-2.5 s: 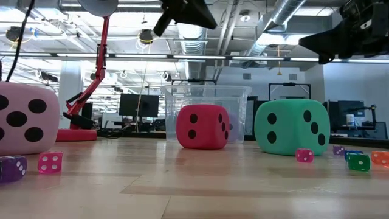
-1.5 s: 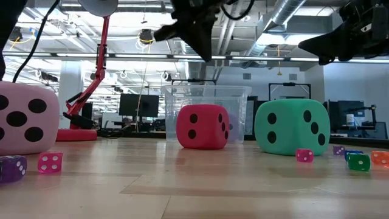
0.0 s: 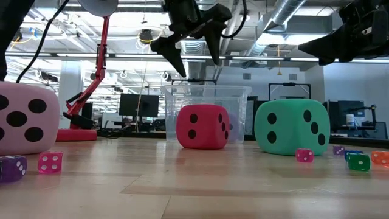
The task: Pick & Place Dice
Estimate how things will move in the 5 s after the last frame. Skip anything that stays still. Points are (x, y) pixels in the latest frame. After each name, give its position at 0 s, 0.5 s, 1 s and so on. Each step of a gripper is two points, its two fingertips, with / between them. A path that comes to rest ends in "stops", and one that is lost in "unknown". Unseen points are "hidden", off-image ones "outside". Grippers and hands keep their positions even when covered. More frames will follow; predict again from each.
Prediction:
robot's left gripper: (185, 77)/(216, 65) (191, 92)/(224, 81) (191, 105)/(225, 96) (191, 106)/(225, 97) (191, 109)/(225, 101) (188, 113)/(221, 106) (187, 105)/(221, 96) (182, 107)/(219, 98) (188, 107)/(224, 97) (190, 117)/(226, 106) (185, 124)/(222, 113)

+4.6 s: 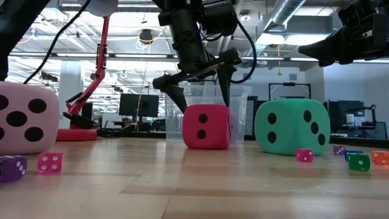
large red foam die: (207, 127) (207, 127) (207, 127) (197, 126) (192, 126) stops
robot's left gripper: (189, 119)/(225, 108) (185, 124)/(222, 114) (189, 122)/(225, 111) (174, 113)/(210, 103) (175, 104)/(209, 93) (209, 77)/(241, 54) (234, 61)/(267, 32) (186, 84)/(216, 75) (185, 82)/(215, 73) (184, 84)/(216, 72) (183, 87)/(214, 77)

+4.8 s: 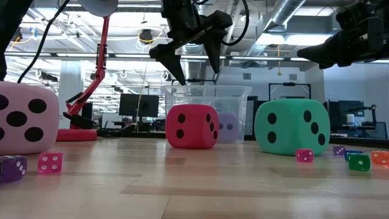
large red foam die: (192, 126) (192, 126) (192, 126) (192, 126) (193, 126) (194, 127) (197, 112) (204, 42) (193, 52) (196, 91) (191, 95)
robot's left gripper: (184, 85)/(215, 74) (181, 91)/(211, 82) (179, 102)/(211, 96) (179, 102)/(211, 96) (177, 116)/(210, 110) (179, 125)/(212, 119) (185, 116)/(216, 107) (191, 43)/(214, 25) (181, 52)/(203, 42) (185, 89)/(207, 80) (179, 94)/(204, 85)

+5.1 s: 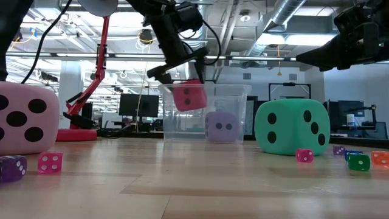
large red foam die: (190, 96) (187, 96) (188, 95) (188, 93) (190, 90) (194, 88) (194, 86) (193, 79) (193, 81) (189, 89) (186, 99)
robot's left gripper: (178, 95)/(202, 86) (176, 94)/(200, 86) (176, 94)/(200, 86) (178, 90)/(201, 80) (178, 90)/(201, 80) (183, 87)/(205, 76) (186, 82)/(202, 77) (188, 73)/(196, 73) (189, 71)/(195, 70) (185, 90)/(188, 89) (184, 93)/(186, 93)
robot's right gripper: (296, 60)/(296, 60) (296, 60)/(296, 60) (296, 60)/(296, 60) (296, 58)/(296, 58) (295, 49)/(295, 49) (279, 44)/(279, 44) (253, 55)/(253, 55) (229, 63)/(229, 63) (223, 64)/(223, 64) (220, 54)/(220, 54) (201, 63)/(201, 63)

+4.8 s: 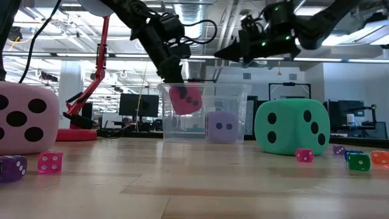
large red foam die: (185, 99) (186, 99) (185, 95) (184, 91) (183, 114) (183, 121) stops
robot's left gripper: (183, 94)/(186, 93) (184, 93)/(186, 93) (185, 93)/(187, 92) (187, 85)/(191, 85) (186, 73)/(189, 70) (183, 79)/(186, 77) (185, 77)/(189, 74) (191, 71)/(195, 68) (189, 83)/(193, 82) (195, 73)/(201, 72) (195, 73)/(202, 72)
robot's right gripper: (212, 56)/(212, 56) (190, 70)/(190, 70) (184, 73)/(184, 73) (186, 76)/(186, 76) (186, 77)/(186, 77) (202, 65)/(202, 65) (213, 75)/(213, 75) (214, 76)/(214, 76) (216, 66)/(216, 66) (231, 48)/(231, 48) (244, 51)/(244, 51)

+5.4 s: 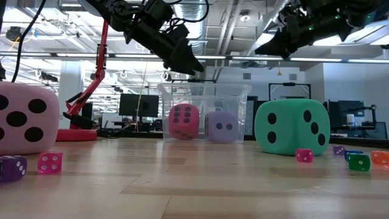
robot's left gripper: (195, 73)/(203, 69) (190, 69)/(205, 60) (189, 74)/(202, 66) (196, 79)/(211, 77) (190, 90)/(205, 80) (186, 92)/(201, 82) (197, 96)/(213, 85) (184, 101)/(202, 92) (182, 104)/(199, 96) (183, 106)/(201, 98) (185, 106)/(202, 96)
robot's right gripper: (254, 52)/(254, 52) (259, 63)/(259, 63) (261, 64)/(261, 64) (261, 64)/(261, 64) (262, 67)/(262, 67) (264, 68)/(264, 68) (264, 69)/(264, 69) (265, 71)/(265, 71) stops

